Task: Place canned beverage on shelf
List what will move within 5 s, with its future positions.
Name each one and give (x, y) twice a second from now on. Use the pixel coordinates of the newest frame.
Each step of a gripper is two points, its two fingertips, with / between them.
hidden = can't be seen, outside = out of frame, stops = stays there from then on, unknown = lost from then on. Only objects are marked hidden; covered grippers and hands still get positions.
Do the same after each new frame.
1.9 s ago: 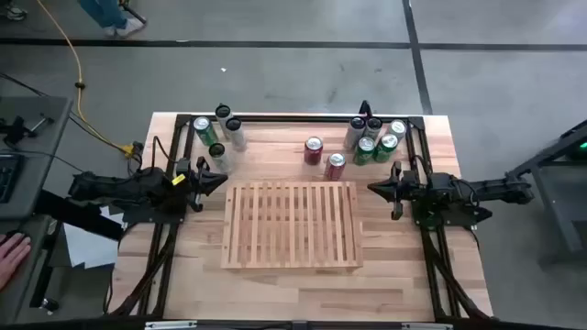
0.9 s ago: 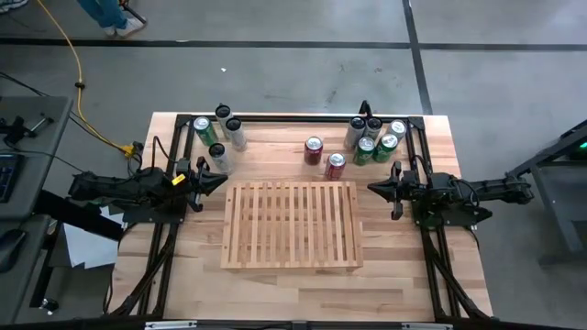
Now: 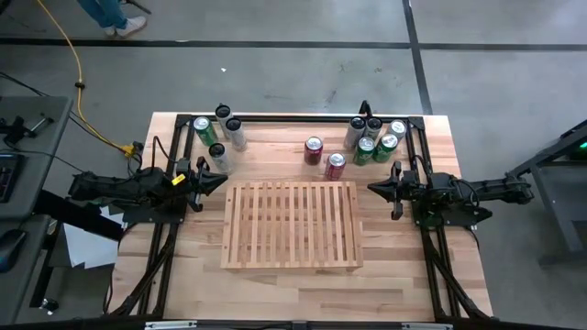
robot's right gripper: (367, 186)/(367, 186) (367, 186)/(367, 186) (367, 186)/(367, 186) (367, 186)/(367, 186) (367, 186)/(367, 186) (367, 186)/(367, 186) (367, 185)/(367, 185) (402, 138)/(402, 138) (352, 140)/(352, 140) (332, 146)/(341, 141) (327, 158)/(344, 150)

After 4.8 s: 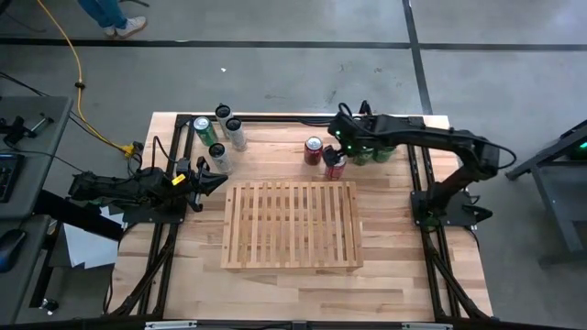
red soda can: (335, 167) (335, 165) (335, 164) (336, 162) (342, 177) (345, 187) stops
robot's right gripper: (327, 156)/(344, 148) (329, 160)/(345, 152) (328, 166)/(344, 157) (334, 162)/(343, 150) (350, 178)/(353, 160) (351, 194)/(356, 176) (347, 196)/(351, 179) (341, 196)/(348, 172) (344, 196)/(350, 171) (329, 152)/(341, 130) (310, 128)/(331, 118)

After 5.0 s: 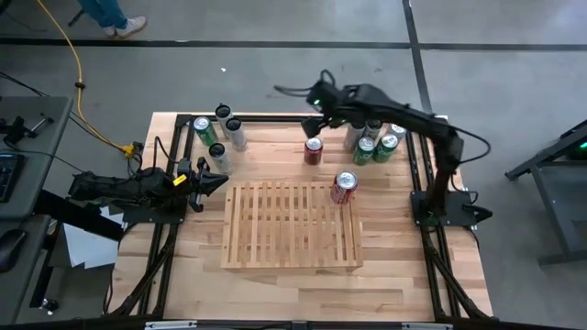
robot's right gripper: (310, 128)/(331, 118) (303, 143)/(323, 135) (302, 151)/(322, 144) (303, 151)/(317, 142) (315, 165)/(315, 150) (317, 165)/(318, 150) (315, 160)/(318, 145) (314, 160)/(318, 145) (313, 161)/(318, 143) (302, 148)/(313, 132) (302, 137)/(323, 130)

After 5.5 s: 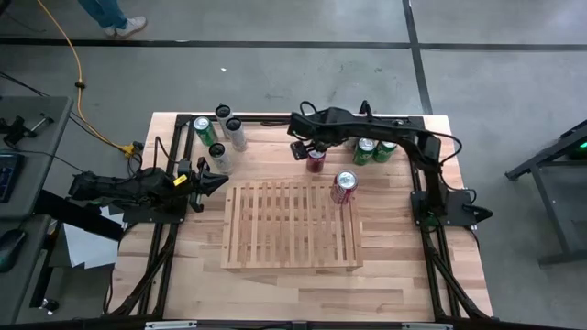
robot's right gripper: (305, 152)/(326, 145) (306, 156)/(327, 149) (304, 161)/(324, 152) (311, 166)/(318, 152) (323, 163)/(318, 148) (322, 164)/(319, 148) (321, 165)/(318, 149) (321, 167)/(318, 147) (320, 159)/(318, 138) (312, 145)/(325, 129) (304, 157)/(321, 145)

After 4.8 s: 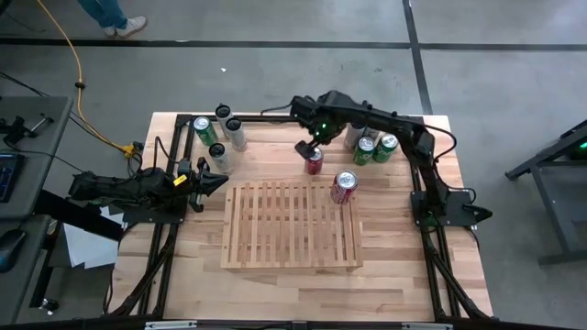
robot's right gripper: (308, 155)/(325, 142) (306, 153)/(325, 143) (303, 155)/(322, 146) (304, 161)/(323, 152) (309, 163)/(320, 153) (313, 170)/(309, 155) (310, 168)/(305, 151) (307, 164)/(302, 146) (308, 167)/(304, 148) (306, 159)/(302, 137) (304, 160)/(315, 145)

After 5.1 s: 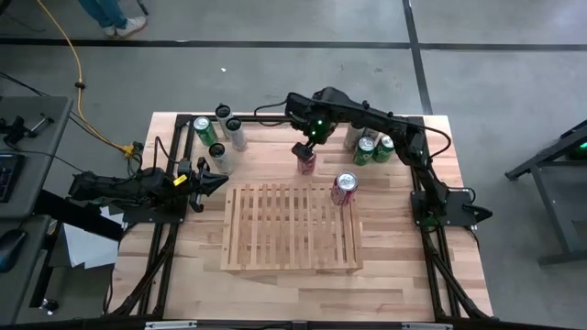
robot's right gripper: (304, 158)/(319, 144) (294, 156)/(313, 147) (298, 159)/(317, 150) (305, 163)/(313, 151) (311, 165)/(304, 150) (306, 160)/(299, 140) (300, 151)/(316, 139) (297, 160)/(315, 149) (306, 161)/(314, 150) (308, 163)/(310, 147) (307, 162)/(309, 149)

